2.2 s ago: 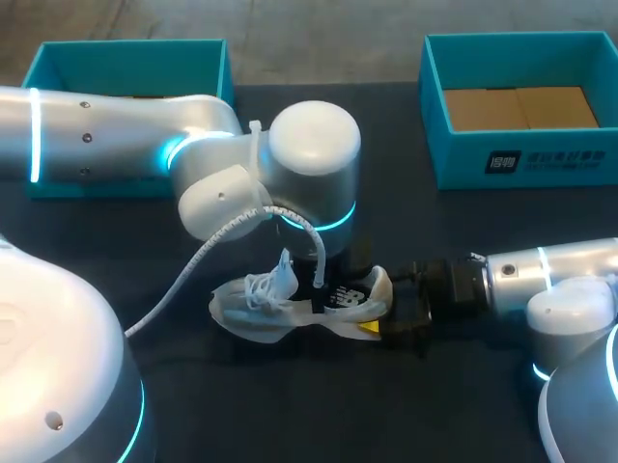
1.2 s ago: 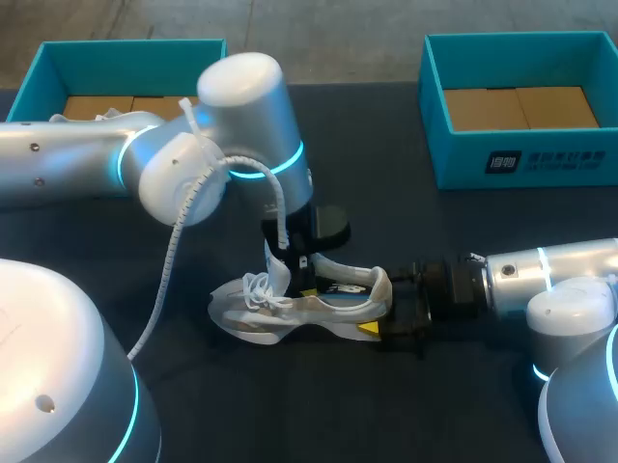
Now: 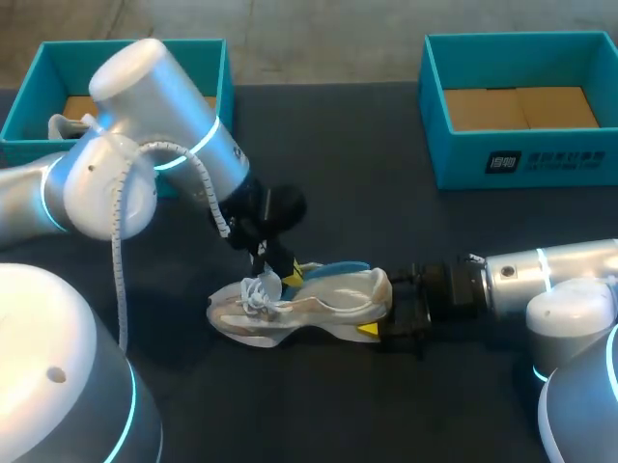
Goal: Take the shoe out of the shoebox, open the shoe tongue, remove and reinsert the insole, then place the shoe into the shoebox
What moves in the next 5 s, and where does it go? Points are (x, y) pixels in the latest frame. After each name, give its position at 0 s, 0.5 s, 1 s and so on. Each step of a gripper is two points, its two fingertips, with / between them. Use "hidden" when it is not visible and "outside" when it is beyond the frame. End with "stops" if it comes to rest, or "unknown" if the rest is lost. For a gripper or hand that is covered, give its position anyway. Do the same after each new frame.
robot's left gripper: (297, 281)/(297, 282) (307, 282)/(307, 283) (318, 268)/(320, 295) (321, 269)/(324, 304) (335, 272)/(341, 306) (343, 274)/(349, 297) (349, 283)/(349, 285) (348, 277)/(348, 278) (359, 273)/(362, 282) (349, 274)/(355, 296) (346, 276)/(352, 297)

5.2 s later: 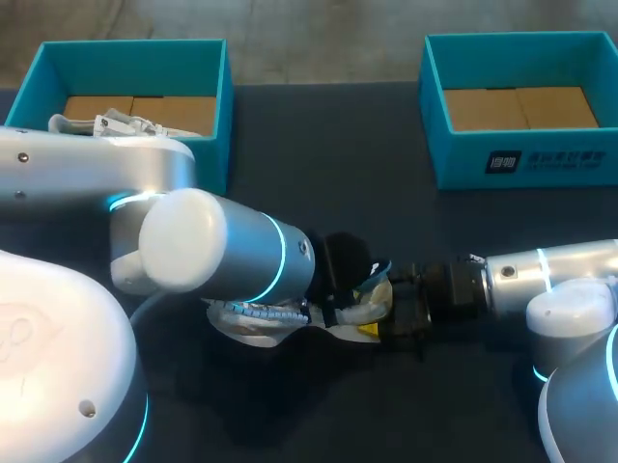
blue and black insole: (315, 290) (317, 289) (319, 287) (319, 287) (321, 286) (327, 281) (340, 273) (356, 254) (354, 235) (340, 224) (340, 218)
robot's left gripper: (348, 276)/(353, 294) (353, 274)/(354, 276) (351, 272)/(356, 292) (349, 274)/(354, 294) (358, 277)/(359, 285) (361, 271)/(362, 274) (376, 263)/(377, 266) (395, 237)/(396, 240) (394, 215)/(394, 217) (377, 205)/(377, 208) (378, 201)/(378, 204)

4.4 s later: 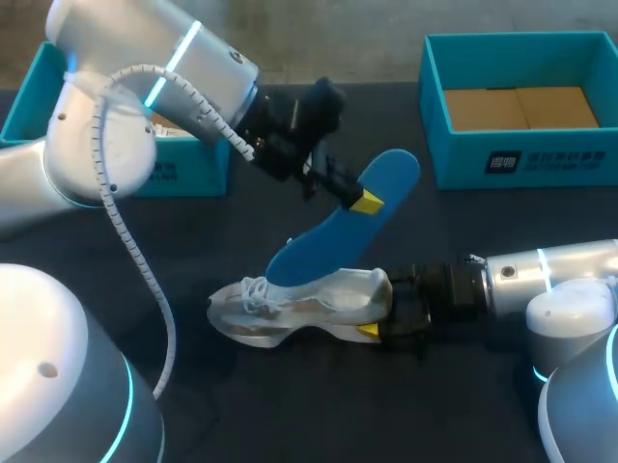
blue and black insole: (341, 224) (339, 223) (342, 200) (345, 180) (339, 163) (309, 154) (300, 156) (307, 161) (301, 157) (295, 153) (293, 151)
robot's left gripper: (378, 205)/(378, 208) (377, 206)/(377, 208) (379, 154)/(379, 157) (372, 154)/(371, 156) (364, 122)/(364, 123) (327, 109)/(327, 110) (312, 110)/(311, 111) (326, 115)/(326, 117) (312, 110)/(311, 111) (307, 104)/(306, 105) (307, 104)/(306, 105)

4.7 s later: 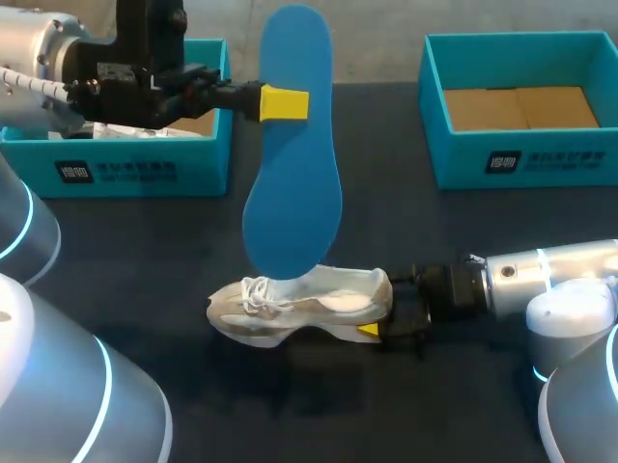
robot's right gripper: (357, 327)/(357, 289) (364, 339)/(362, 293) (387, 351)/(382, 304) (402, 357)/(394, 309) (412, 356)/(405, 308) (405, 337)/(405, 292) (397, 326)/(406, 282) (388, 323)/(399, 280) (375, 318)/(393, 277) (369, 321)/(388, 279) (365, 324)/(384, 281)

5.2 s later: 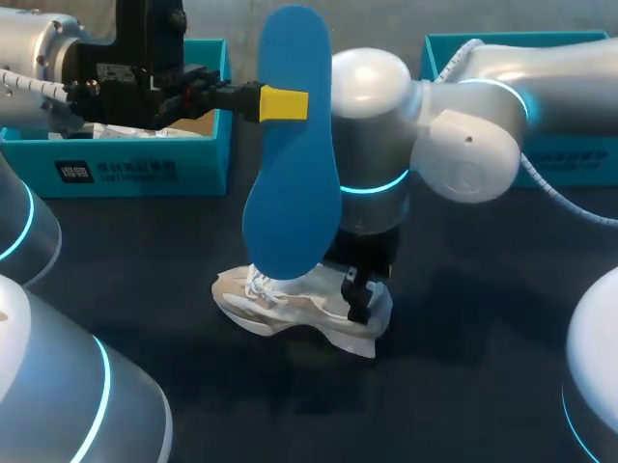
white and beige sneaker: (303, 304) (303, 304) (303, 304) (303, 304) (303, 304) (303, 303) (303, 298) (302, 288) (306, 287) (318, 272) (318, 283)
robot's right gripper: (365, 323)/(382, 279) (350, 306)/(366, 260) (338, 297)/(360, 254) (338, 296)/(360, 256) (338, 296)/(355, 266) (342, 297)/(350, 284) (345, 287)/(346, 285) (346, 277)/(347, 275) (351, 276)/(352, 274) (360, 268)/(362, 267) (352, 297)/(354, 297)

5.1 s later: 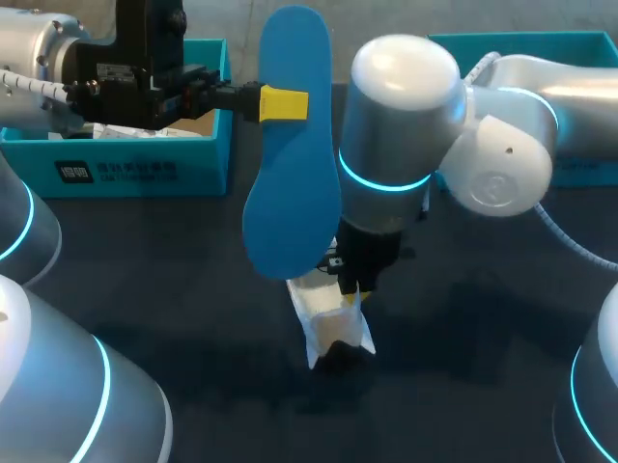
robot's right gripper: (351, 299)/(354, 298) (350, 302)/(352, 302) (345, 312)/(347, 313) (347, 310)/(350, 310) (346, 314)/(349, 314) (327, 313)/(365, 317) (317, 300)/(368, 310) (339, 276)/(387, 288) (360, 266)/(404, 285) (364, 220)/(396, 251) (361, 202)/(381, 238)

